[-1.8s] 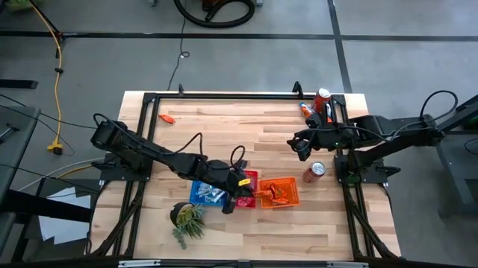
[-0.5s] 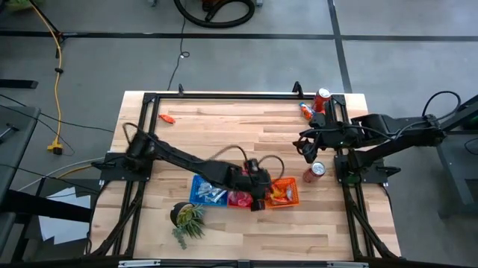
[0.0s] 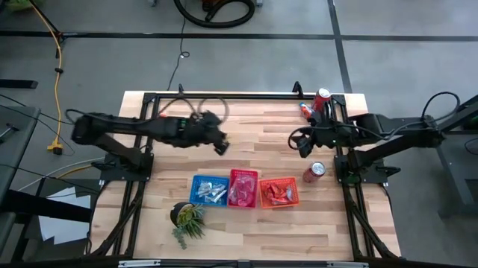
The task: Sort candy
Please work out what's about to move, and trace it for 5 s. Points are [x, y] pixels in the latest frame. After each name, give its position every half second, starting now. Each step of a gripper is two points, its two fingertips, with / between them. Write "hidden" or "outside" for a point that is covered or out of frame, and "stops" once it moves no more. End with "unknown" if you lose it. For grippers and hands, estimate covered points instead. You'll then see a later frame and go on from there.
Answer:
orange wrapped candy: [306, 111] hidden hidden hidden hidden hidden hidden [280, 174] [279, 178] [278, 184] [277, 190]
robot's left gripper: [218, 126]/[226, 134] [207, 114]/[214, 120] [207, 98]/[213, 103] [206, 97]/[212, 102] [208, 95]/[213, 99] [208, 94]/[214, 98] [204, 89]/[209, 93] [206, 95]/[208, 100] [214, 113]/[216, 118] [216, 117]/[219, 122] [214, 109]/[217, 114]
robot's right gripper: [292, 138]/[299, 131] [297, 119]/[308, 118] [300, 115]/[311, 115] [301, 115]/[310, 111] [304, 117]/[304, 116] [297, 122]/[300, 120] [292, 124]/[293, 124] [282, 156]/[282, 156] [288, 188]/[288, 188] [289, 189]/[289, 186] [295, 170]/[301, 161]

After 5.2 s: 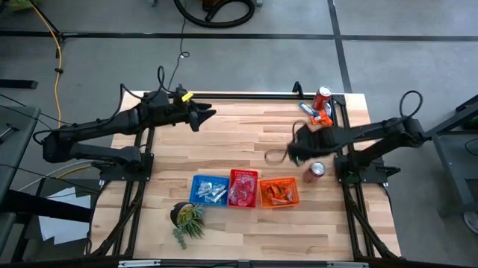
orange wrapped candy: [317, 118] hidden [317, 118] [316, 119] [302, 152] [288, 185] [286, 192] [285, 194] stops
robot's left gripper: [212, 106]/[216, 111] [209, 92]/[213, 97] [206, 81]/[210, 85] [203, 74]/[207, 78] [206, 74]/[209, 78] [228, 104]/[231, 107] [231, 115]/[233, 121] [217, 115]/[221, 122] [172, 111]/[182, 113] [165, 121]/[173, 115] [164, 127]/[168, 119]
robot's right gripper: [303, 150]/[311, 143] [312, 121]/[321, 125] [315, 115]/[322, 120] [316, 119]/[317, 119] [284, 134]/[284, 134] [288, 189]/[288, 189] [289, 191]/[290, 189] [287, 189]/[288, 178] [276, 165]/[282, 156] [274, 152]/[282, 145] [275, 153]/[282, 146]

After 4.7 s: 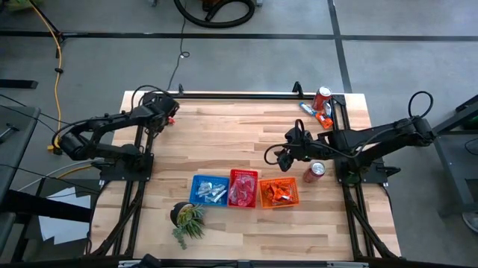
orange wrapped candy: [167, 118] [182, 117] [198, 116] [214, 115] [251, 167] [278, 190] [276, 192] [268, 190] stops
robot's left gripper: [163, 123]/[169, 115] [164, 127]/[168, 119] [176, 116]/[176, 116] [213, 117]/[213, 117] [250, 171]/[250, 171] [277, 195]/[277, 195] [273, 190]/[273, 195] [248, 136]/[251, 147] [222, 102]/[225, 110] [211, 70]/[217, 78] [195, 51]/[203, 58]
robot's right gripper: [275, 153]/[282, 146] [275, 154]/[282, 147] [278, 162]/[284, 153] [280, 159]/[285, 151] [279, 159]/[284, 151] [286, 167]/[289, 157] [285, 162]/[290, 154] [284, 135]/[292, 131] [313, 124]/[324, 122] [315, 124]/[325, 120] [319, 128]/[329, 126]

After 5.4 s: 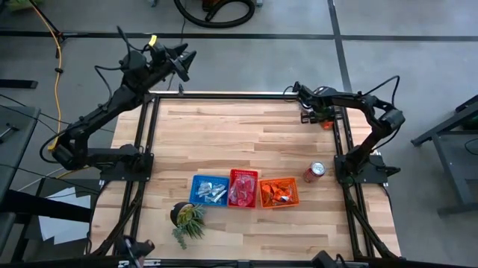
orange candy with white label: [325, 121] [322, 124] [318, 126] [303, 132] [287, 131] [272, 155] [276, 187] [279, 194] stops
robot's left gripper: [188, 44]/[196, 51] [187, 44]/[194, 50] [189, 45]/[196, 52] [185, 40]/[192, 47] [186, 41]/[193, 48] [192, 48]/[197, 56] [209, 65]/[211, 72] [224, 89]/[226, 98] [214, 76]/[220, 83] [193, 52]/[197, 58] [203, 61]/[206, 64]
robot's right gripper: [319, 122]/[327, 121] [316, 123]/[324, 124] [316, 129]/[316, 129] [299, 138]/[299, 138] [289, 127]/[289, 127] [269, 155]/[269, 155] [281, 190]/[281, 190] [282, 188]/[282, 188] [273, 161]/[280, 153] [293, 94]/[306, 96] [303, 105]/[314, 106]

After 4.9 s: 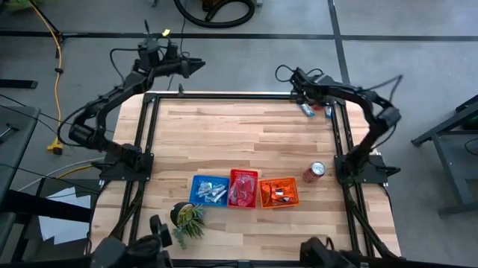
blue and silver wrapped candy: [307, 109] [306, 110] [300, 115] [286, 127] [276, 134] [267, 141] [258, 147] [247, 148] [236, 148] [225, 148] [223, 146]
robot's left gripper: [202, 61]/[205, 63] [206, 58]/[209, 62] [206, 58]/[208, 61] [204, 57]/[207, 60] [199, 56]/[201, 61] [231, 100]/[229, 106] [229, 125]/[229, 133] [224, 134]/[221, 145] [224, 137]/[220, 151] [229, 143]/[225, 157] [227, 149]/[227, 149]
robot's right gripper: [304, 101]/[316, 103] [301, 113]/[311, 110] [302, 115]/[303, 115] [286, 128]/[287, 128] [264, 124]/[264, 124] [260, 134]/[260, 134] [266, 152]/[266, 152] [243, 153]/[243, 153] [232, 153]/[232, 153] stops

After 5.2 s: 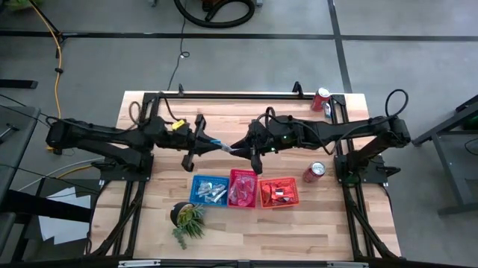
blue and silver wrapped candy: [222, 145] [209, 145] [208, 177] [211, 189] [210, 191] [208, 190] stops
robot's left gripper: [223, 145]/[223, 145] [208, 143]/[208, 143] [209, 173]/[209, 173] [213, 197]/[213, 197] [215, 191]/[215, 193] [208, 185]/[209, 194] [193, 123]/[196, 132] [181, 102]/[185, 109] [189, 106]/[192, 115] [188, 113]/[190, 121] [195, 111]/[198, 117]
robot's right gripper: [230, 153]/[231, 148] [259, 163]/[262, 153] [272, 174]/[274, 163] [283, 175]/[285, 163] [290, 172]/[293, 160] [293, 172]/[295, 159] [293, 152]/[299, 143] [286, 126]/[295, 120] [304, 59]/[315, 57] [308, 103]/[318, 99] [301, 145]/[311, 142]

